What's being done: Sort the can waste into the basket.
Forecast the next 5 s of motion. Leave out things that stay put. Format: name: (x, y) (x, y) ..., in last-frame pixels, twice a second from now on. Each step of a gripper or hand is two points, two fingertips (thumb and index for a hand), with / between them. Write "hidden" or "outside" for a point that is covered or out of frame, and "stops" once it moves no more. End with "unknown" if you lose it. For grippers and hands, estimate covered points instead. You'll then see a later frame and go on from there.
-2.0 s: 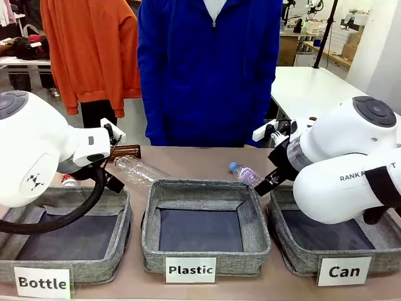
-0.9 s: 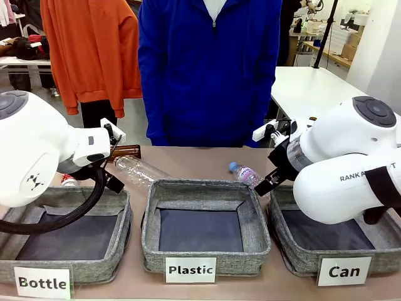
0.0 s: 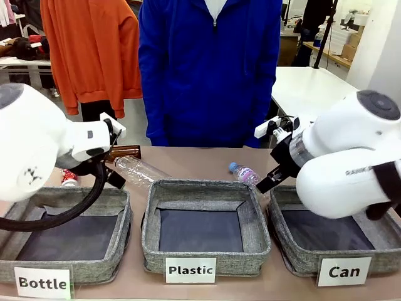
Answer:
small plastic bottle with blue cap: (252, 179) (252, 179) (252, 179) (252, 179) (252, 180) (246, 179) (233, 172) (210, 197) (198, 231) (194, 237) (192, 236)
hand on the left: outside outside outside outside outside outside (165, 148)/(159, 154) (167, 148)/(161, 153) (177, 148)/(172, 154) (184, 149)/(178, 154) (172, 149)/(166, 154)
hand on the right: outside outside outside outside (236, 151)/(241, 159) (237, 172)/(251, 182) (239, 162)/(242, 181) (243, 159)/(238, 182) (248, 144)/(234, 153) (255, 143)/(251, 146) (246, 149)/(251, 155)
robot's left gripper: (121, 189)/(98, 174) (101, 163)/(76, 160) outside outside outside outside (33, 146)/(6, 150) (41, 145)/(14, 147) (58, 156)/(33, 155) (72, 169)/(48, 171) (82, 173)/(57, 177)
robot's right gripper: (278, 174)/(257, 189) (323, 158)/(297, 162) outside outside outside stops

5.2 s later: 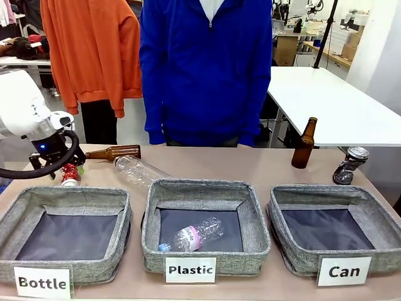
crushed red can: (69, 174) (69, 174) (66, 172) (52, 158) (25, 139) (22, 148) (18, 157) hidden hidden hidden (136, 118)
brown glass bottle: (304, 145) (304, 145) (304, 145) (291, 143) (256, 141) (213, 146) (170, 151) (106, 201) (91, 232) stops
hand on the left: (165, 149)/(159, 154) outside outside outside (187, 146)/(179, 152) (180, 148)/(166, 157) (174, 150)/(154, 162) (122, 191)/(95, 202) (108, 195)/(95, 216) (140, 155)/(132, 161) outside
hand on the right: (239, 149)/(244, 155) (244, 149)/(249, 154) (261, 144)/(270, 144) (285, 136)/(297, 134) (271, 142)/(276, 148) (261, 143)/(266, 147) (251, 144)/(256, 146) (258, 147)/(263, 149) (256, 147)/(261, 148) (249, 150)/(254, 154) (240, 150)/(245, 155)
robot's left gripper: (81, 174)/(55, 178) (74, 181)/(67, 182) (73, 180)/(68, 181) (68, 157)/(55, 159) (32, 150)/(23, 149) (9, 180)/(7, 173) (21, 174)/(21, 166) outside outside outside (69, 146)/(75, 128)

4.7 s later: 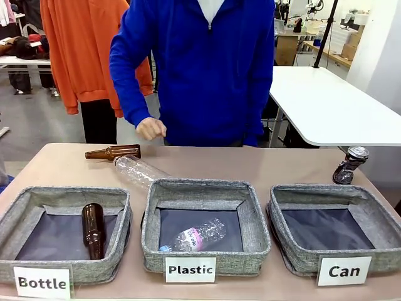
crushed red can: hidden (136, 118) (279, 160) (319, 179) (339, 198) (327, 226) (325, 237) stops
brown glass bottle: (115, 153) (115, 153) (115, 153) (115, 153) (115, 153) (115, 153) (115, 153) (125, 138) (155, 127) (165, 127) (125, 164)
hand on the left: (165, 135)/(159, 134) outside outside outside outside outside (120, 156)/(101, 155) (128, 133)/(111, 137) (167, 119)/(158, 133) (178, 111)/(175, 138) (142, 146)/(137, 171)
robot's left gripper: outside (144, 136)/(148, 119) (281, 178)/(285, 161) (349, 194)/(351, 176) (341, 208)/(342, 193) (345, 204)/(345, 182) (342, 205)/(343, 175) (316, 170)/(317, 142) (204, 129)/(202, 103) (57, 135)/(55, 126) outside
robot's right gripper: outside outside outside outside outside outside outside outside outside (344, 175)/(348, 149) (332, 167)/(336, 140)

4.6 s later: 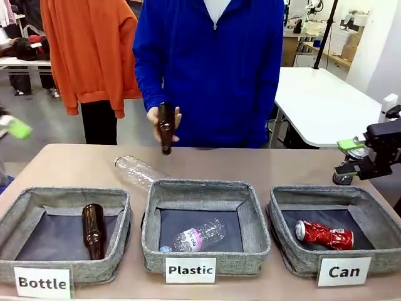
large clear plastic bottle: (145, 176) (145, 176) (145, 176) (145, 176) (145, 176) (145, 176) (145, 176) (145, 176) (145, 176) (150, 170) (173, 150)
brown glass bottle: (166, 127) (115, 174) (64, 220) (54, 228) stops
hand on the left: (179, 109)/(177, 139) (132, 155)/(127, 179) (86, 201)/(78, 219) (78, 199)/(68, 214) (148, 147)/(140, 150) outside outside outside outside (159, 158)/(147, 171) (181, 132)/(170, 158)
robot's left gripper: (31, 135)/(33, 133) outside outside outside outside outside (62, 152)/(53, 170) (54, 152)/(44, 170) stops
robot's right gripper: (337, 172)/(340, 146) (333, 167)/(336, 140) (333, 168)/(336, 141) (333, 168)/(336, 141) (333, 168)/(336, 141) (333, 168)/(336, 141) (333, 168)/(336, 141) (360, 145)/(361, 133) outside outside outside

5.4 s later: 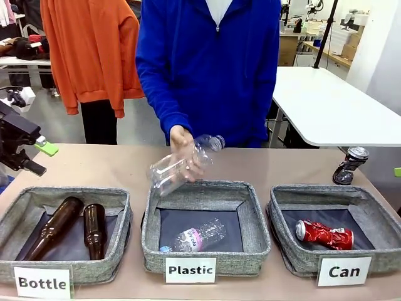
crushed black can: (350, 166) (350, 166) (350, 166) (350, 166) (350, 166) (350, 166) (349, 166) (348, 165) (353, 162) (358, 158) (372, 140)
small plastic bottle with blue cap: (194, 238) (208, 244) (219, 248) stops
large clear plastic bottle: (185, 165) (197, 202) (207, 231) stops
hand on the left: (190, 143)/(201, 171) (189, 140)/(192, 170) (189, 138)/(184, 169) outside outside outside outside outside outside outside outside
robot's right gripper: outside/(394, 171) outside/(394, 171) (391, 174)/(384, 181) (377, 169)/(366, 176) (367, 168)/(356, 174) (360, 166)/(349, 171) (350, 163)/(340, 167) (342, 160)/(336, 163) (340, 161)/(335, 163) (338, 157)/(338, 157) (347, 139)/(347, 139)

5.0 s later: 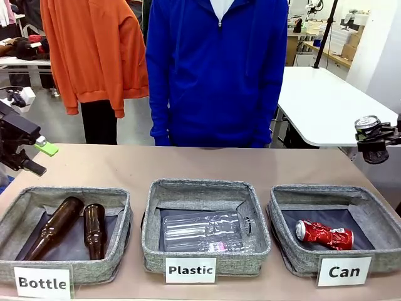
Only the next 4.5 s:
crushed red can: (325, 235) (325, 235) (325, 235) (325, 235) (324, 233) (320, 225) (315, 221) stops
crushed black can: (372, 140) (356, 171) (353, 186) (356, 187) (342, 197) (321, 217) (315, 228) stops
robot's right gripper: (347, 139)/(347, 139) (329, 175)/(329, 175) (330, 202)/(330, 202) (331, 191)/(344, 206) (330, 188)/(347, 206) (330, 188)/(347, 207) (328, 187)/(344, 206) (308, 159)/(312, 155) (306, 143)/(311, 123) (306, 144)/(310, 124)

